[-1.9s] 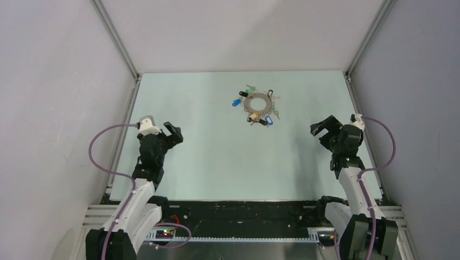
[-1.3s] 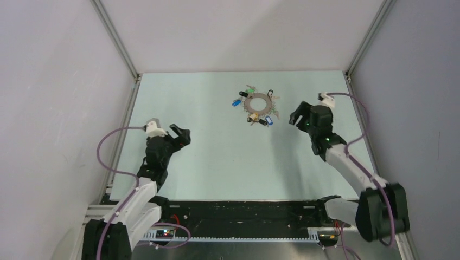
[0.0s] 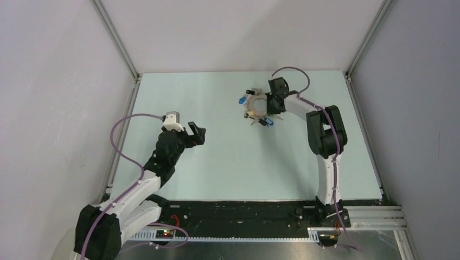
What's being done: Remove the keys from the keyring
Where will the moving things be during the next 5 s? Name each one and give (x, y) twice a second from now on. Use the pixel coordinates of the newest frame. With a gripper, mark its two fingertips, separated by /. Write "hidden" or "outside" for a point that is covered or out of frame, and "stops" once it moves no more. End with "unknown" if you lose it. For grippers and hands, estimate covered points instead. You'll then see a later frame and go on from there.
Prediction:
large metal keyring with tagged keys: (259, 106) (254, 127) (257, 137) (255, 145) (253, 147) (249, 145) (248, 143) (249, 158) (247, 160) (249, 147) (255, 122)
key with green tag: (256, 91) (260, 113) (255, 125) (257, 139) (256, 142) (251, 141) (248, 144) (250, 165) (247, 164) (251, 158) (255, 140)
robot's left gripper: (187, 131)/(204, 129) (203, 132)/(219, 133) (227, 136)/(240, 146) (237, 141)/(248, 154) (244, 144)/(252, 159) (248, 149)/(248, 149) (242, 149)/(242, 149) (240, 164)/(240, 164) (239, 163)/(239, 163) (231, 147)/(236, 157) (212, 131)/(228, 143)
robot's right gripper: (270, 113)/(270, 113) (266, 128)/(266, 128) (263, 129)/(263, 129) (260, 132)/(260, 132) (256, 133)/(256, 133) (255, 132)/(255, 132) (262, 139)/(272, 133) (261, 150)/(267, 134) (255, 162)/(255, 150) (257, 148)/(257, 148) (262, 126)/(262, 126)

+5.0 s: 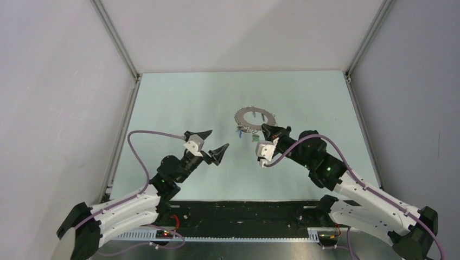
large metal keyring with tagged keys: (255, 119) (246, 120) (236, 122) (231, 126) (231, 126) (230, 130) (229, 139) (228, 147) (229, 145) (235, 135) (232, 134)
key with green tag: (255, 138) (246, 142) (237, 142) (232, 143) (231, 143) (230, 147) (230, 153) (229, 160) (229, 154) (234, 144) (241, 147)
robot's left gripper: (213, 131)/(228, 143) (230, 143)/(235, 150) (234, 147)/(238, 155) (228, 139)/(235, 148) (228, 140)/(235, 148) (231, 143)/(235, 149) (236, 144)/(236, 144) (239, 141)/(239, 141) (217, 142)/(217, 142) (226, 126)/(226, 126) (221, 121)/(221, 121)
robot's right gripper: (262, 125)/(262, 125) (253, 126)/(253, 126) (244, 127)/(244, 127) (238, 131)/(238, 131) (238, 131)/(238, 131) (237, 133)/(237, 133) (245, 128)/(245, 128) (259, 140)/(264, 131) (256, 138)/(263, 129) (256, 131)/(268, 118) (260, 125)/(271, 112)

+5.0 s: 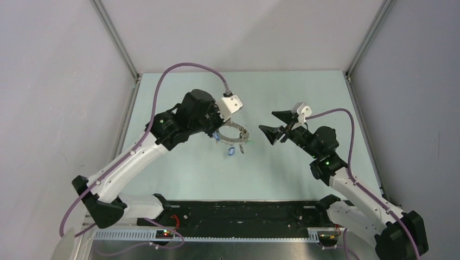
large metal keyring with tagged keys: (232, 134) (234, 150) (232, 154) (228, 153) (233, 154) (225, 154) (230, 156) (231, 151) (231, 152) (235, 153) (236, 156)
key with green tag: (241, 146) (243, 167) (237, 171) (229, 173) (240, 175) (219, 176) (227, 177) (235, 170) (239, 166) (250, 163) (245, 171)
robot's left gripper: (222, 121)/(222, 121) (221, 135)/(221, 135) (223, 140)/(223, 140) (224, 140)/(224, 140) (224, 140)/(224, 140) (224, 140)/(224, 140) (224, 140)/(224, 140) (224, 140)/(224, 140) (224, 137)/(224, 137) (224, 139)/(224, 139) (225, 141)/(225, 141)
robot's right gripper: (260, 125)/(272, 112) (250, 135)/(255, 121) (235, 144)/(236, 139) (230, 140)/(230, 135) (231, 142)/(232, 134) (234, 142)/(235, 134) (230, 145)/(230, 140) (230, 139)/(230, 139) (236, 135)/(236, 135) (235, 136)/(236, 130) (233, 141)/(234, 135)

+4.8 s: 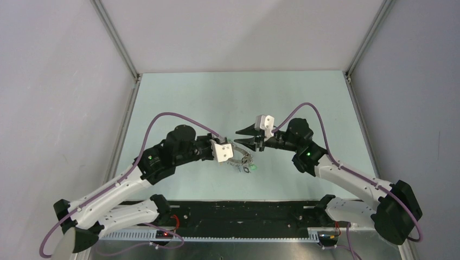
large metal keyring with tagged keys: (238, 155) (233, 157) (231, 155) (231, 154) (232, 154) (232, 153) (235, 145) (240, 142) (239, 147) (234, 153) (231, 156)
key with green tag: (252, 167) (235, 178) (231, 178) (236, 177) (234, 179) (232, 176) (234, 169) (233, 145) (232, 131) (231, 134) (230, 137)
robot's left gripper: (225, 141)/(225, 141) (225, 141)/(225, 141) (225, 141)/(225, 141) (224, 139)/(224, 139) (224, 138)/(224, 138) (225, 136)/(225, 136) (225, 131)/(225, 131) (229, 127)/(229, 127) (229, 130)/(229, 130) (229, 132)/(229, 132) (228, 134)/(228, 134)
robot's right gripper: (234, 139)/(235, 132) (230, 147)/(230, 141) (228, 143)/(228, 143) (231, 143)/(231, 143) (232, 142)/(232, 142) (231, 137)/(231, 137) (238, 129)/(238, 129) (241, 125)/(241, 125) (239, 134)/(239, 134) (235, 141)/(235, 141) (233, 144)/(233, 144)

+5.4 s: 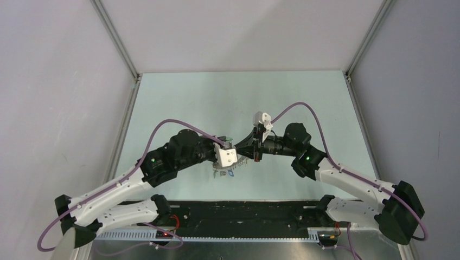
robot's right gripper: (230, 149)/(230, 149) (231, 151)/(231, 151) (233, 150)/(233, 150) (240, 145)/(240, 145) (237, 143)/(237, 143) (235, 141)/(235, 141) (232, 148)/(232, 148) (232, 150)/(232, 150) (237, 157)/(239, 149) (238, 150)/(241, 140) (235, 143)/(237, 137)

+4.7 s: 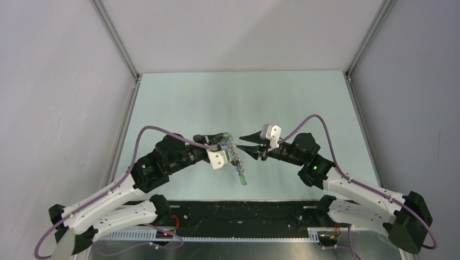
robot's right gripper: (237, 145)/(239, 138) (234, 143)/(236, 136) (231, 139)/(233, 131) (230, 140)/(230, 137) (231, 139)/(231, 139) (236, 136)/(236, 136) (235, 136)/(235, 136) (232, 146)/(232, 146) (230, 150)/(230, 150) (228, 151)/(228, 151) (233, 149)/(233, 149)

